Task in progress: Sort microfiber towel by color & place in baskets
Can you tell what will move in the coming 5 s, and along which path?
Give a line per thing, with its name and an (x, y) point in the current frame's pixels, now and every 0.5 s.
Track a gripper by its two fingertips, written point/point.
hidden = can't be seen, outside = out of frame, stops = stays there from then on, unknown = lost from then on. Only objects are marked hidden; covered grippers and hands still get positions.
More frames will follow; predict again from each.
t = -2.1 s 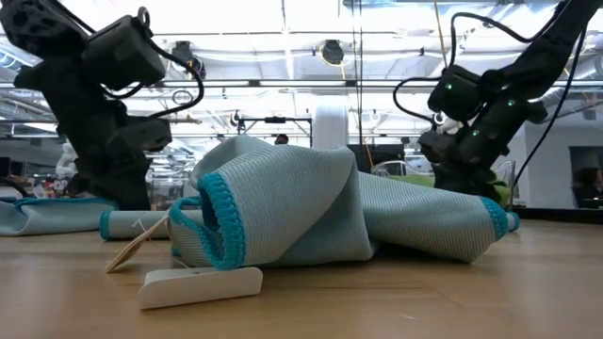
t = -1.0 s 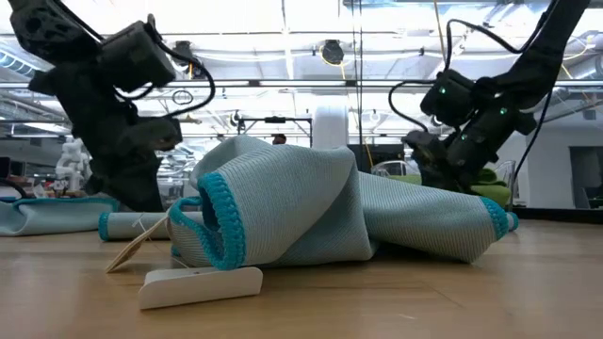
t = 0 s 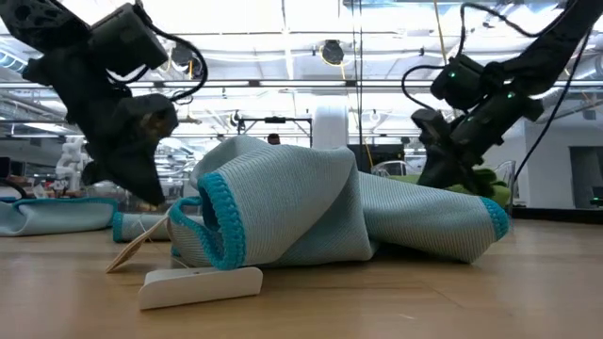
robot's left gripper: (161, 205)/(163, 204) (189, 151)/(190, 149) (233, 103)/(234, 102) (245, 81)/(246, 77) (300, 91)/(303, 85) (319, 114)/(322, 107) (354, 184)/(362, 175) (389, 201)/(399, 198) (387, 214)/(399, 213) (393, 218)/(397, 220) (398, 214)/(398, 214)
robot's right gripper: (414, 195)/(414, 195) (469, 185)/(480, 194) (483, 203)/(524, 228) (465, 211)/(502, 235) (462, 226)/(486, 242) (482, 251)/(483, 252) (475, 247)/(475, 247) (473, 246)/(473, 246) (472, 245)/(472, 245) (469, 243)/(469, 243) (457, 230)/(457, 230)

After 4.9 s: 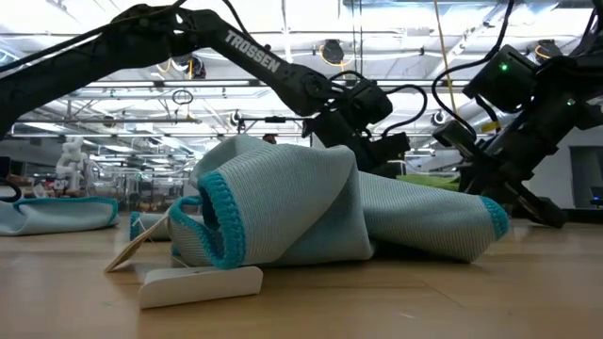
light blue microfiber towel: (311, 223) (339, 193) (327, 137) (300, 90) (315, 75) (345, 83) (345, 100) (296, 133) (300, 165) (298, 176) (298, 180)
robot's left gripper: (401, 220)/(401, 220) (386, 146)/(386, 146) (352, 36)/(352, 36) outside outside outside outside (285, 51)/(285, 51) (276, 110)/(276, 110) (271, 126)/(271, 126) (267, 137)/(267, 137)
robot's right gripper: (462, 237)/(462, 237) (426, 174)/(426, 174) (387, 67)/(387, 67) (372, 2)/(372, 2) outside outside outside (337, 42)/(337, 42) (330, 121)/(330, 121) (325, 123)/(325, 123) (328, 144)/(328, 144)

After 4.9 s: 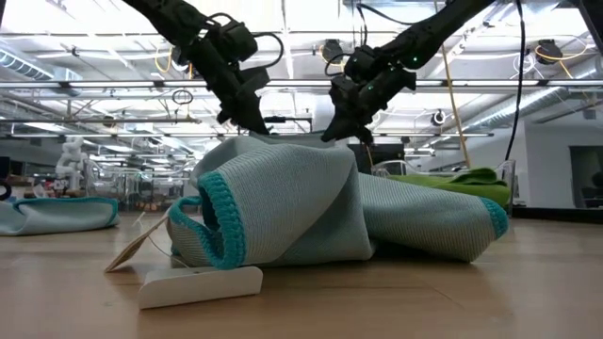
light blue microfiber towel: (297, 181) (302, 174) (305, 178) hidden hidden hidden (311, 184) hidden hidden hidden hidden
clear basket with green towels: (444, 191) (444, 191) (444, 191) (444, 191) (439, 191) (432, 191) stops
robot's left gripper: (266, 136)/(266, 136) (281, 119)/(281, 119) (282, 135)/(282, 135) (275, 152)/(275, 152) (272, 165)/(272, 165) (270, 170)/(270, 170) (272, 159)/(273, 159) (265, 168)/(265, 168) (264, 168)/(264, 168) (262, 176)/(262, 176) (256, 178)/(256, 178)
robot's right gripper: (326, 143)/(326, 143) (341, 132)/(341, 132) (344, 142)/(344, 142) (342, 158)/(342, 158) (347, 171)/(347, 171) (350, 178)/(350, 178) (351, 155)/(351, 155) (350, 169)/(350, 169) (347, 169)/(347, 169) (348, 173)/(348, 173) (350, 178)/(350, 178)

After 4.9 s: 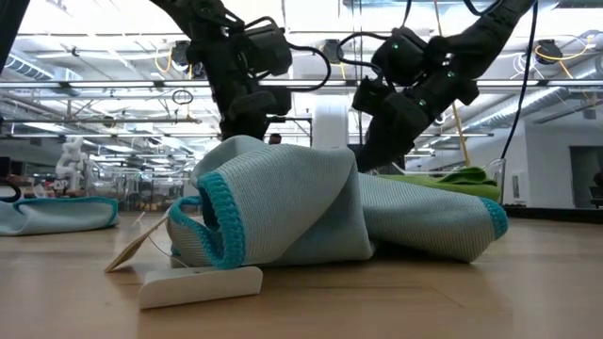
robot's left gripper: (259, 177)/(259, 177) (254, 178)/(254, 178) (254, 179)/(255, 178) (218, 186)/(220, 181) (256, 143)/(262, 134) (286, 162)/(295, 153) (294, 203)/(299, 200) (270, 212)/(271, 209) (269, 213)/(269, 213) (287, 178)/(287, 178) (292, 175)/(292, 175)
robot's right gripper: (350, 177)/(350, 177) (350, 176)/(350, 176) (347, 168)/(346, 174) (351, 158)/(348, 171) (367, 124)/(367, 145) (396, 120)/(399, 140) (407, 127)/(410, 147) (408, 131)/(410, 149) (386, 116)/(390, 135) (368, 136)/(367, 153) (354, 157)/(347, 169)

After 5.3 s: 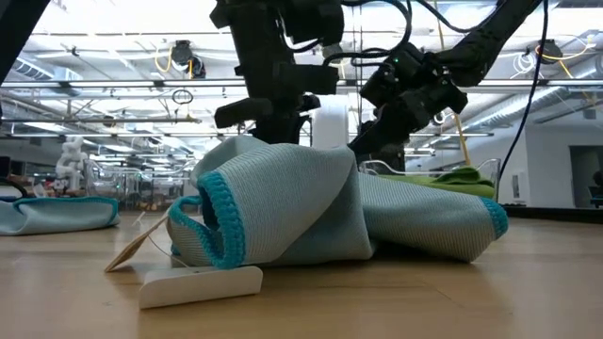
light blue microfiber towel: hidden hidden hidden hidden (325, 183) (329, 175) (343, 173) (356, 184) (369, 200) hidden hidden
robot's left gripper: (294, 172)/(294, 172) (301, 169)/(301, 169) (306, 165)/(306, 165) (305, 164)/(304, 165) (293, 153)/(293, 153) (297, 138)/(297, 138) (320, 136)/(320, 136) (349, 120)/(350, 118) (343, 127)/(353, 107) (320, 145)/(337, 125) (304, 188)/(338, 157)
robot's right gripper: (351, 149)/(340, 157) (343, 150)/(330, 152) (342, 173)/(327, 170) (344, 178)/(342, 178) (356, 154)/(356, 154) (372, 162)/(372, 162) (395, 171)/(395, 171) (418, 191)/(417, 192) (431, 184)/(426, 187) (472, 158)/(453, 176) (474, 124)/(459, 146)

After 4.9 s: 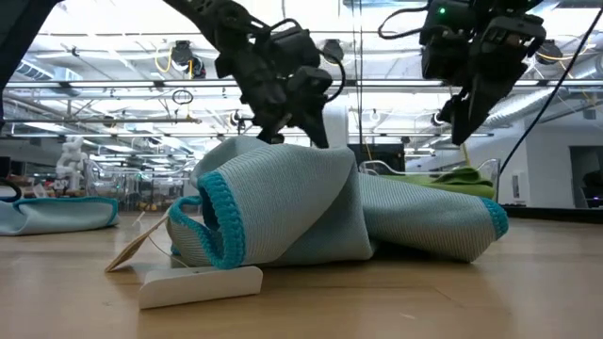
robot's left gripper: (295, 182)/(326, 151) (322, 204)/(353, 178) (348, 148)/(364, 125) (366, 175)/(369, 172) (354, 198)/(355, 197) (354, 229)/(355, 228) (354, 228)/(354, 228) (332, 178)/(339, 171) (343, 188)/(353, 170) (357, 222)/(362, 211) (354, 212)/(354, 211)
robot's right gripper: (473, 122)/(458, 144) (453, 134)/(456, 164) (443, 147)/(460, 188) (434, 179)/(465, 215) (407, 198)/(439, 229) (397, 202)/(427, 238) (400, 204)/(408, 218) (389, 196)/(389, 196) (402, 185)/(402, 185) (405, 189)/(405, 190) (407, 185)/(408, 188)

